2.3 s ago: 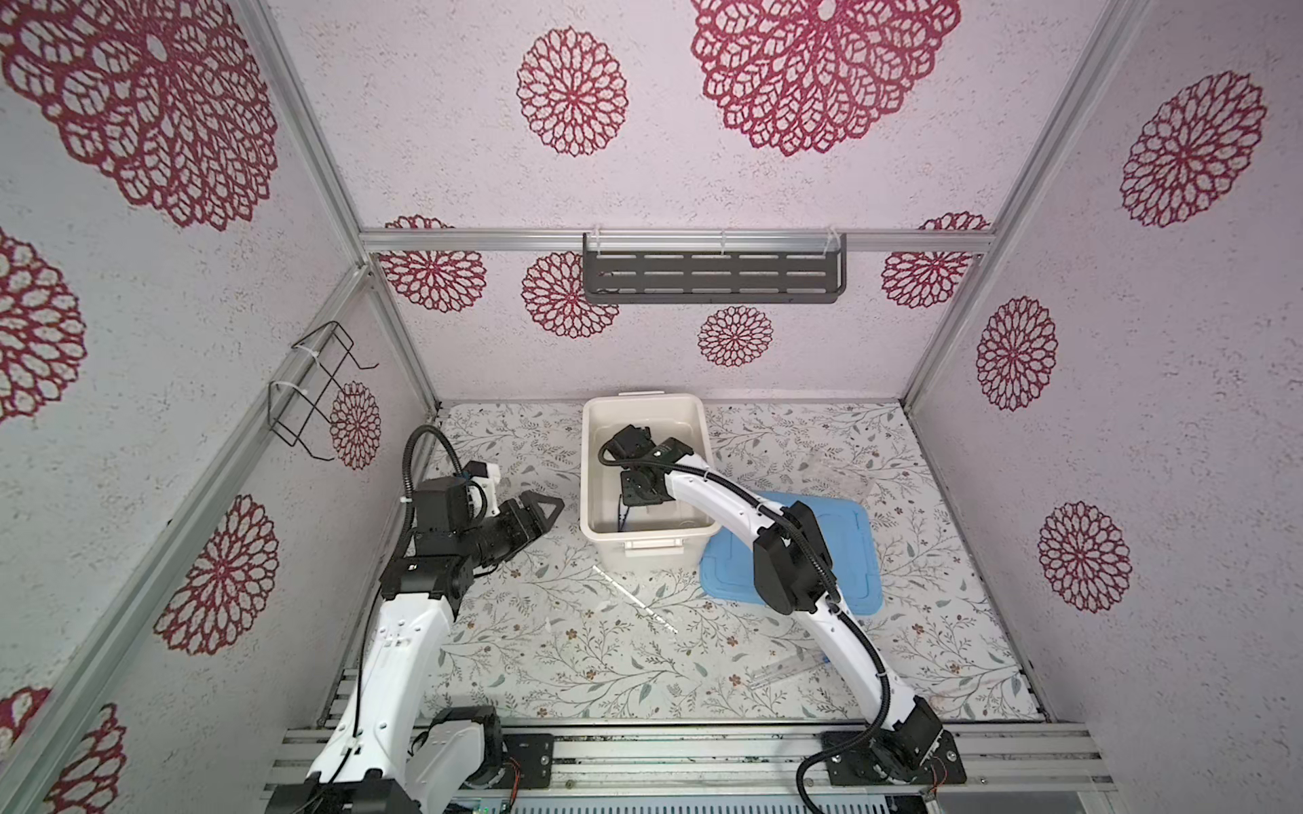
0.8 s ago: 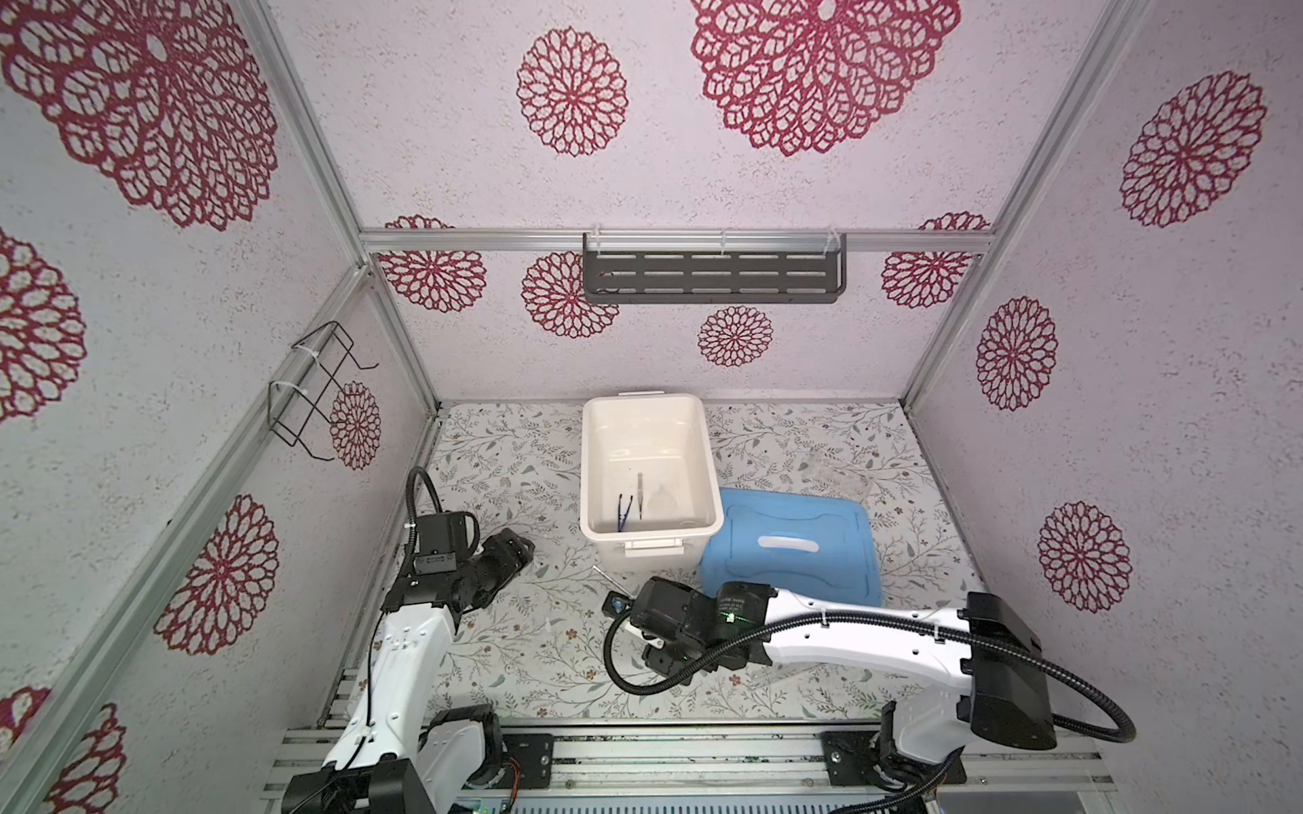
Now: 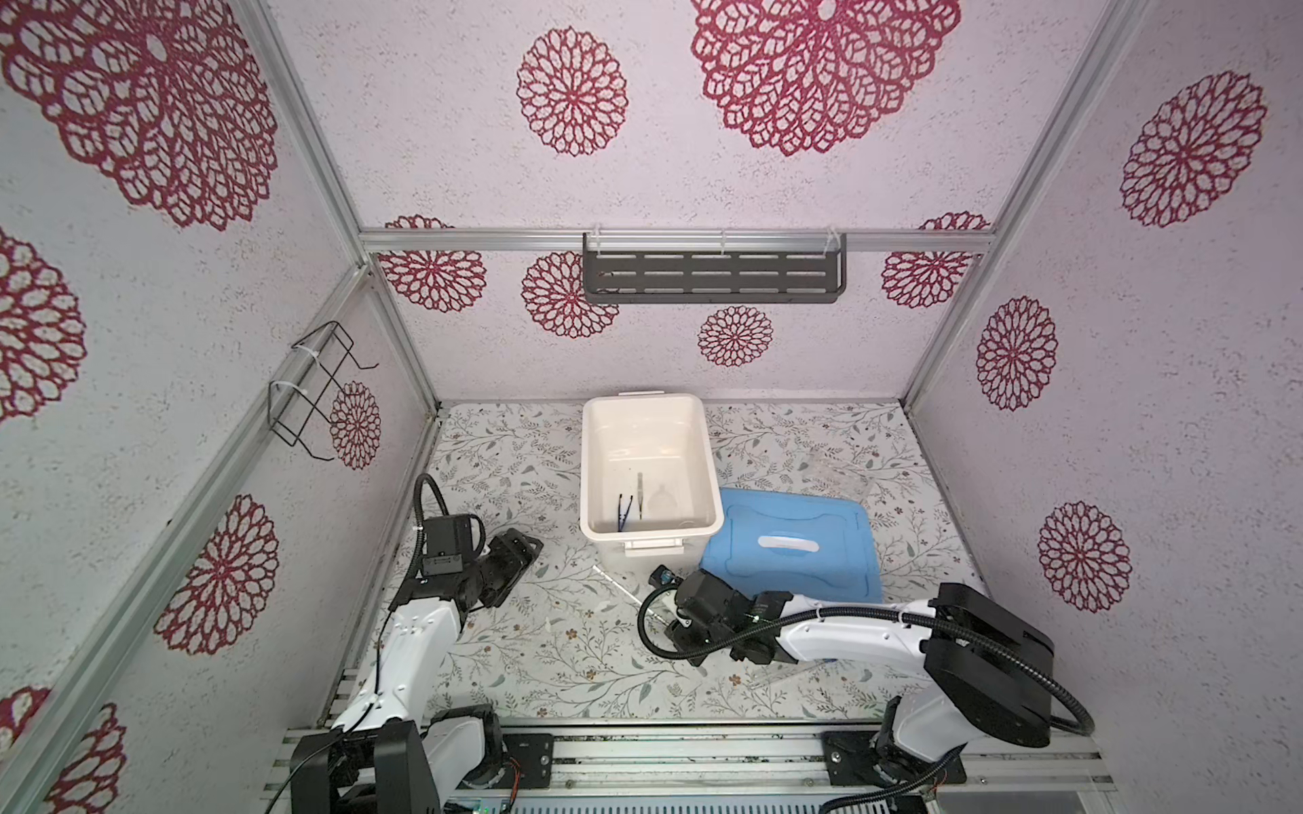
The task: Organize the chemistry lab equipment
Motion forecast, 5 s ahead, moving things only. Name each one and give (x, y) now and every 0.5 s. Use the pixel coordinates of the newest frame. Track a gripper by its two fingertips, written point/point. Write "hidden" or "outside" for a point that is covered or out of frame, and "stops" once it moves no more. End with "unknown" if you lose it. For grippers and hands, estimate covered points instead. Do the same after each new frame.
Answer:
clear plastic pipette: (633, 598) (633, 598) (594, 635) (594, 635) (594, 635) (594, 635) hidden hidden hidden hidden hidden
robot's left gripper: (519, 574)/(541, 544) (522, 581)/(543, 550) (525, 583)/(545, 551) (522, 600)/(543, 568) (508, 608)/(528, 573) (526, 612)/(538, 579) (537, 626)/(552, 594) (538, 632)/(553, 603) (544, 612)/(546, 608) (544, 586)/(546, 583) (550, 583)/(552, 579)
robot's right gripper: (667, 634)/(679, 621) (663, 640)/(670, 632) (637, 653)/(640, 647) (639, 661)/(642, 653) (641, 660)/(643, 655) (641, 657)/(642, 654) (624, 649)/(625, 647) (614, 644)/(615, 642) (611, 645)/(612, 643) (598, 643)/(609, 621) (589, 619)/(591, 617)

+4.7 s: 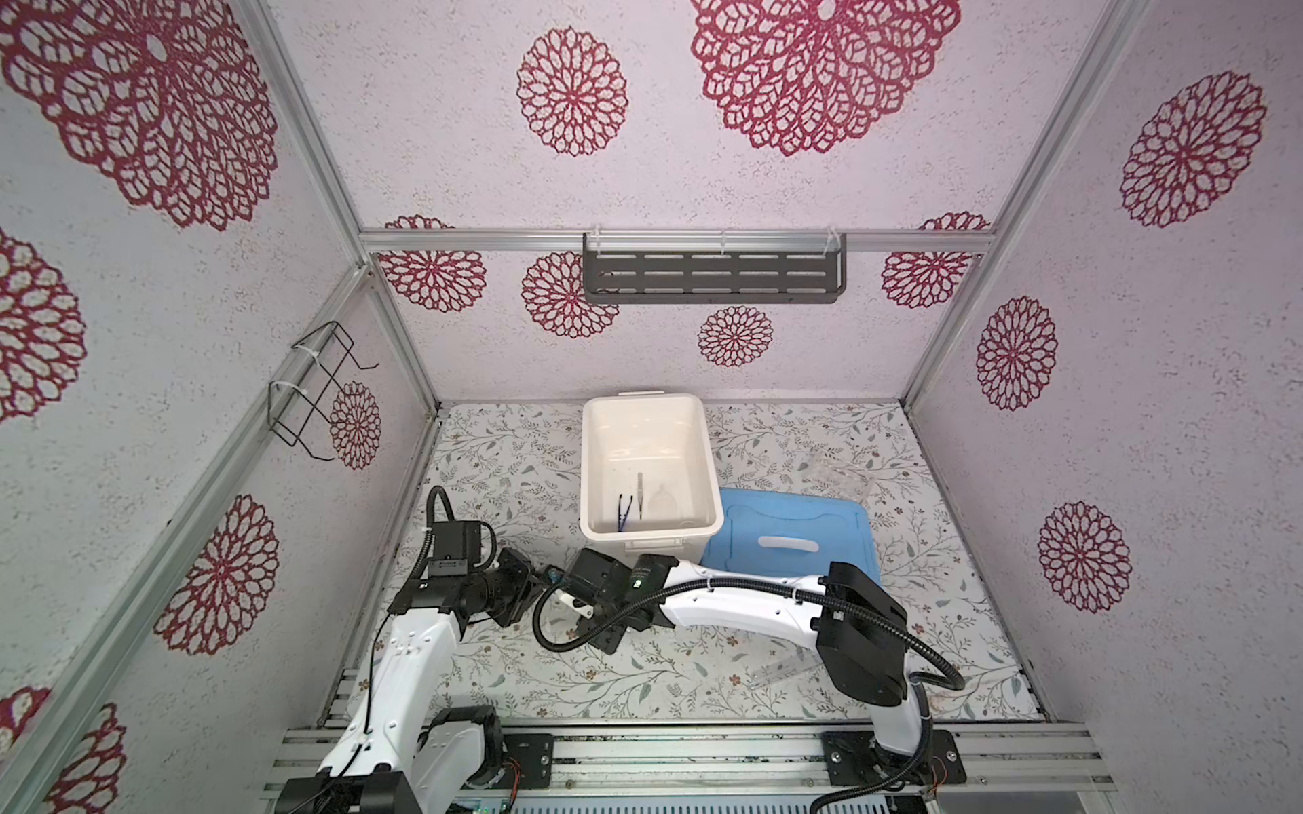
robot's left gripper: (549, 582)/(551, 578) (545, 584)/(554, 563) (498, 519)/(520, 482) (502, 548)/(526, 512) (513, 554)/(535, 518) (519, 564)/(539, 526) (524, 568)/(544, 529) (503, 567)/(525, 528) (489, 563)/(512, 524) (486, 543)/(508, 506) (495, 534)/(519, 499)
robot's right gripper: (589, 629)/(596, 615) (588, 615)/(590, 613) (601, 559)/(604, 556) (638, 482)/(641, 481) (634, 488)/(637, 488) (643, 502)/(646, 502) (646, 510)/(649, 509) (644, 507)/(651, 507) (638, 458)/(653, 457) (732, 476)/(754, 472) (787, 512)/(825, 516)

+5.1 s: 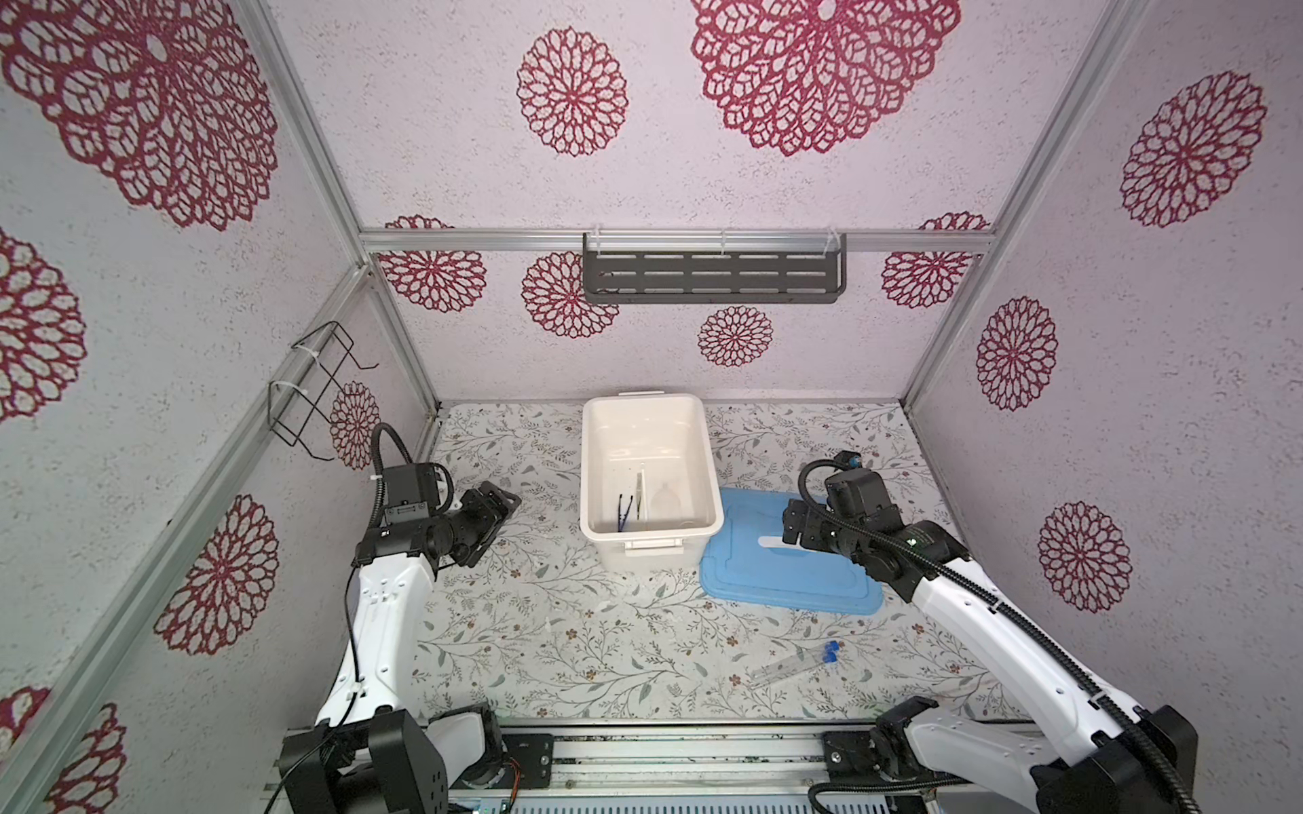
blue lid with white handle: (790, 549) (790, 549) (790, 549) (790, 551) (790, 551) (796, 552) (809, 553) (809, 550) (848, 544) (859, 510) (806, 469)
robot's left gripper: (495, 534)/(520, 500) (494, 534)/(519, 500) (510, 540)/(538, 510) stops
robot's right gripper: (786, 515)/(839, 524) (806, 531)/(840, 554) (824, 529)/(844, 553) (780, 527)/(789, 552) (785, 538)/(789, 554) (792, 543)/(794, 553) (806, 546)/(808, 556) (804, 536)/(807, 547) (842, 531)/(845, 543) (859, 501)/(864, 513) (799, 457)/(806, 468)

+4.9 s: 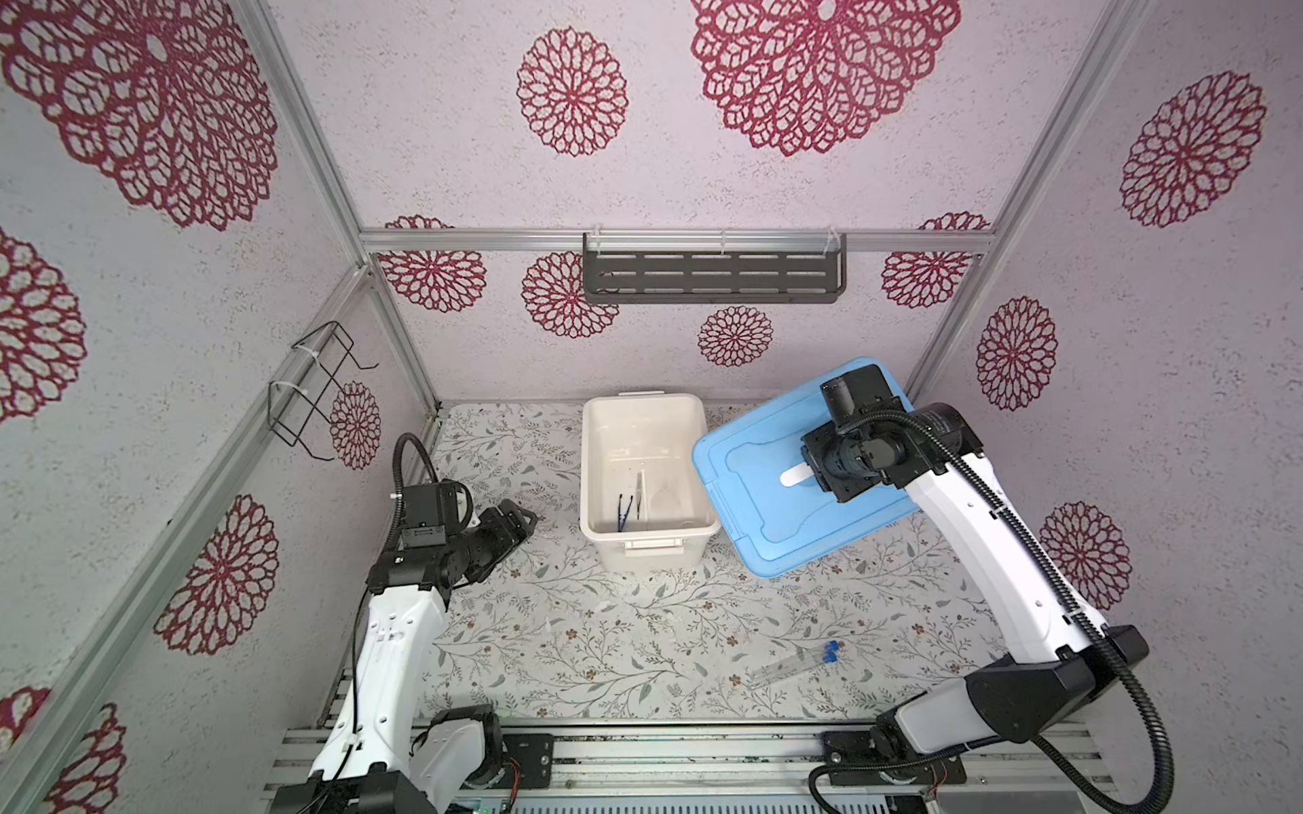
blue lid with white handle: (816, 468) (740, 472) (663, 475) (647, 478) (649, 478) (649, 476) (645, 472) stops
robot's left gripper: (505, 547)/(536, 518) (489, 535)/(523, 507) (471, 517)/(511, 492) (511, 511)/(541, 488) (533, 493)/(563, 477) (544, 496)/(580, 486) (551, 502)/(585, 493) (566, 507)/(599, 500) (571, 513)/(606, 507) (561, 528)/(598, 513) (578, 525)/(610, 509)
robot's right gripper: (811, 459)/(817, 471) (721, 439)/(729, 448) (655, 451)/(664, 457) (632, 447)/(661, 466) (670, 444)/(705, 459) (733, 461)/(751, 474) (711, 450)/(722, 459) (700, 426)/(711, 432) (686, 423)/(699, 426) (667, 416)/(679, 418) (670, 412)/(683, 414)

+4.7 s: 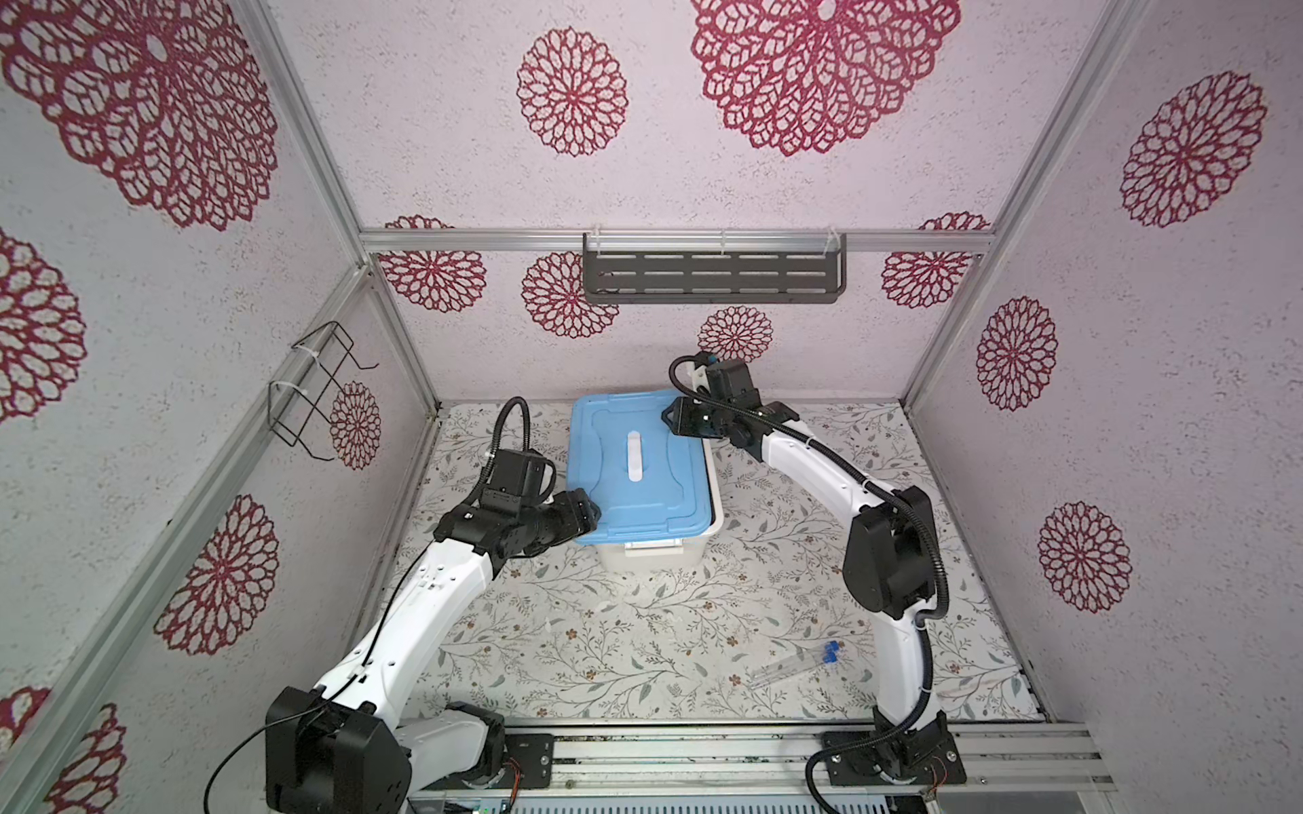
white plastic bin: (649, 482) (653, 482) (651, 482) (649, 482) (649, 482) (649, 482) (647, 480) (647, 480) (668, 483) (688, 485) (696, 486)
blue lid with white handle: (637, 464) (653, 462) (652, 463) (649, 464) (649, 464) (649, 464) (647, 462) (647, 462) (669, 464) (691, 465) (700, 466)
robot's left gripper: (565, 529)/(600, 512) (584, 524)/(617, 509) (570, 525)/(605, 511) (576, 520)/(609, 506) (580, 518)/(613, 504) (580, 516)/(613, 504) (579, 515)/(611, 503) (571, 520)/(604, 507) (581, 508)/(610, 495) (668, 539)/(697, 530) (675, 515)/(706, 509)
robot's right gripper: (665, 414)/(677, 415) (683, 421)/(696, 422) (687, 429)/(705, 430) (663, 530)/(675, 497) (654, 566)/(653, 527) (654, 551)/(653, 526) (654, 535)/(656, 513) (657, 497)/(673, 468) (705, 472)/(738, 465) (758, 470)/(792, 479) (789, 485)/(817, 503)

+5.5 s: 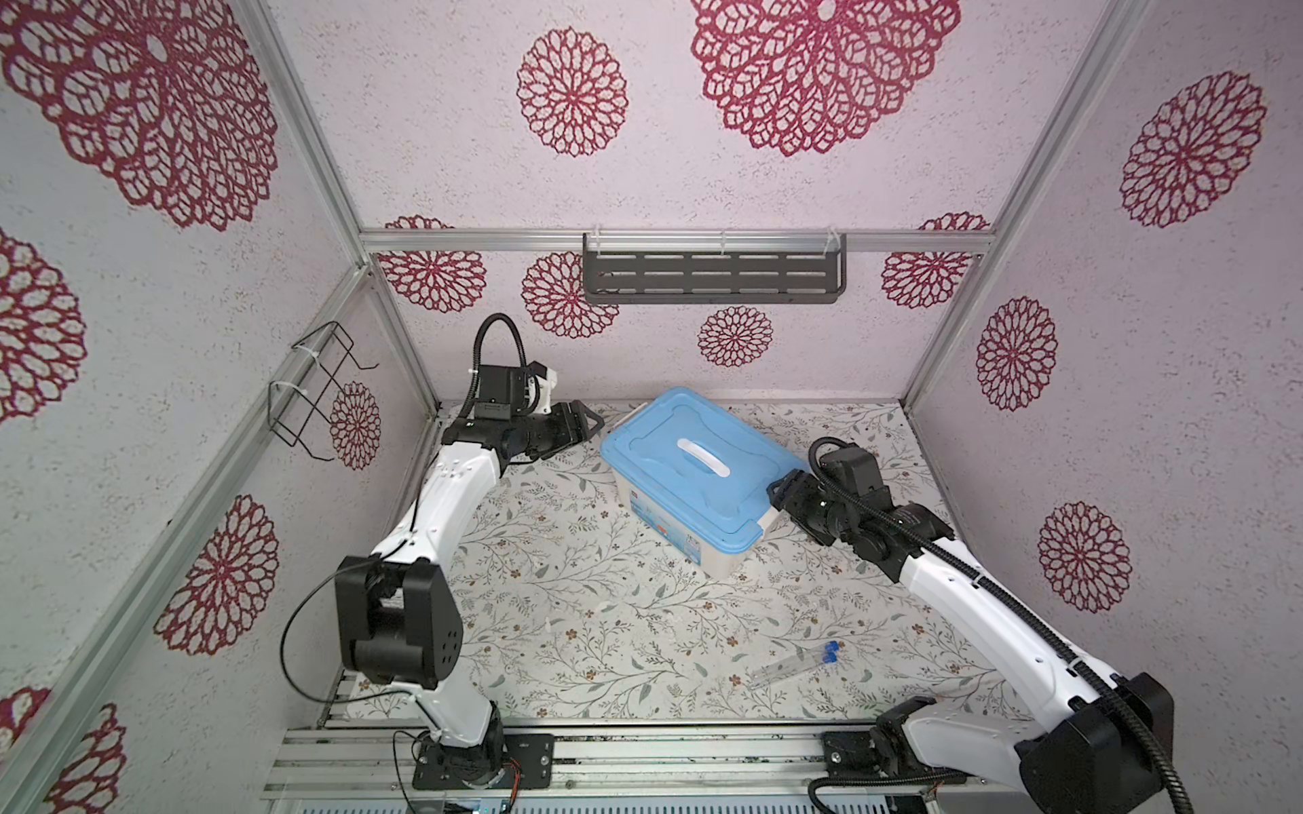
white plastic bin: (698, 486) (698, 486) (688, 484) (676, 478) (672, 474) (673, 473) (668, 471) (659, 470) (649, 468) stops
blue lid with white handle: (702, 466) (702, 466) (690, 462) (676, 456) (672, 450) (673, 448) (668, 447) (659, 445) (649, 444) stops
robot's left gripper: (577, 434)/(604, 422) (602, 450)/(613, 444) (595, 492)/(607, 484) (567, 519)/(587, 499) (559, 470)/(579, 452) (584, 485)/(596, 476) (606, 508)/(626, 496) (528, 470)/(552, 448) (548, 470)/(569, 450) (563, 454)/(581, 445) (555, 446)/(579, 443)
robot's right gripper: (770, 487)/(796, 510) (761, 489)/(782, 511) (756, 470)/(779, 488) (740, 461)/(765, 473) (737, 453)/(763, 463) (738, 450)/(764, 459) (730, 442)/(755, 448) (717, 435)/(739, 436) stops

